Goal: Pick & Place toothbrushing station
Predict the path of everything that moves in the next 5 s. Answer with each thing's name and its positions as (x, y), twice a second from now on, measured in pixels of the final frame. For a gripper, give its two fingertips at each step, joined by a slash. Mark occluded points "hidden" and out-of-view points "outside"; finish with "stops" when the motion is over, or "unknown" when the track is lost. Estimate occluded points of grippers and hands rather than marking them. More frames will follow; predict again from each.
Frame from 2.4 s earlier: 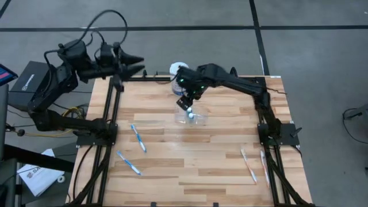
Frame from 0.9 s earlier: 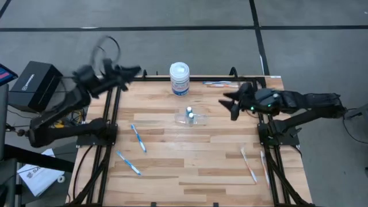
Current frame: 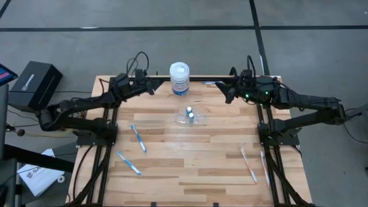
orange and white toothbrush: (249, 166) (249, 166) (249, 166) (249, 166) (249, 166) (249, 166) (249, 166) (247, 167) (238, 156) (221, 124) (214, 106)
robot's left gripper: (165, 78)/(165, 79) (160, 72)/(160, 73) (161, 72)/(161, 73) (161, 73)/(161, 74) (161, 74)/(161, 75) stops
robot's right gripper: (215, 82)/(219, 79) (211, 100)/(214, 97) (235, 141)/(240, 139) (240, 145)/(246, 144) (236, 145)/(242, 144) (236, 145)/(242, 144) (241, 148)/(248, 147) (238, 151)/(243, 150) (233, 146)/(233, 146) (214, 115)/(214, 115) (215, 88)/(215, 88)

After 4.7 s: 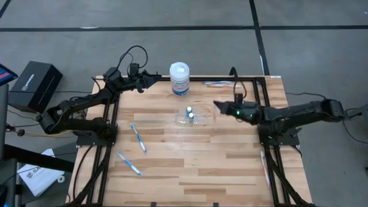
orange and white toothbrush: (214, 111) (213, 103) (211, 98) (206, 101) (201, 105) (200, 107) (199, 110) stops
robot's right gripper: (213, 100)/(213, 100) (216, 84)/(216, 84) (209, 84)/(209, 84) (199, 87)/(199, 87) (198, 97)/(198, 97) (199, 101)/(199, 101) (197, 103)/(199, 102) (201, 94)/(203, 94) (219, 134)/(223, 134) (242, 156)/(248, 156) (259, 151)/(265, 149)

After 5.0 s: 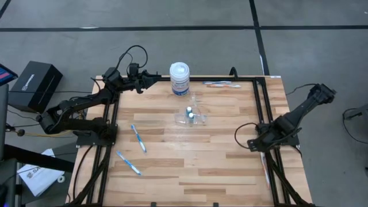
orange and white toothbrush: (265, 169) (265, 169) (265, 170) (266, 171) (261, 171) (243, 158) (224, 137) (214, 115) (211, 102) (208, 99) (204, 99)
robot's right gripper: (259, 151)/(265, 149) (260, 156)/(267, 154) (258, 161)/(264, 159) (259, 163)/(265, 161) (259, 162)/(259, 162) (240, 152)/(240, 152) (222, 130)/(222, 130) (215, 108)/(215, 108) (213, 97)/(213, 97) (213, 92)/(213, 92) (204, 94)/(204, 94)

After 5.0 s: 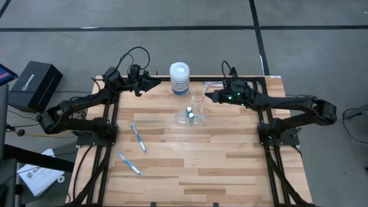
orange and white toothbrush: (204, 99) (199, 102) (199, 108) stops
robot's right gripper: (204, 94)/(204, 94) (199, 97)/(199, 97) (199, 108)/(199, 108) (201, 115)/(201, 115) (200, 117)/(200, 117) (197, 112)/(201, 110) (201, 75)/(203, 76) (205, 69)/(206, 68) (221, 87)/(223, 86) (235, 80)/(238, 78) (234, 82)/(235, 79)

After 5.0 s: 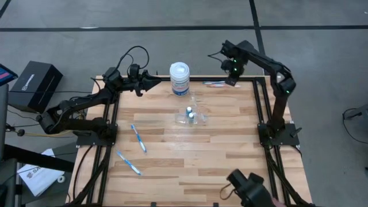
orange and white toothbrush: (224, 86) (224, 86) (224, 86) (224, 86) (224, 86) (224, 86) (224, 86) (224, 87) (227, 92) (212, 103) (212, 103)
robot's right gripper: (234, 82)/(235, 79) (233, 79)/(235, 76) (237, 87)/(239, 84) (234, 88)/(236, 85) (233, 86)/(235, 83) (237, 92)/(239, 90) (234, 88)/(236, 86) (234, 83)/(235, 83) (233, 95)/(233, 95) (217, 106)/(217, 106) (209, 84)/(210, 83)

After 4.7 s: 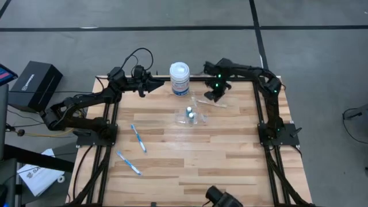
robot's right gripper: (214, 102)/(214, 102) (217, 91)/(219, 89) (227, 104)/(230, 100) (222, 105)/(225, 104) (225, 107)/(230, 106) (224, 105)/(228, 105) (225, 105)/(226, 105) (222, 103)/(222, 103) (224, 100)/(225, 100) (221, 106)/(226, 106) (218, 105)/(220, 105)

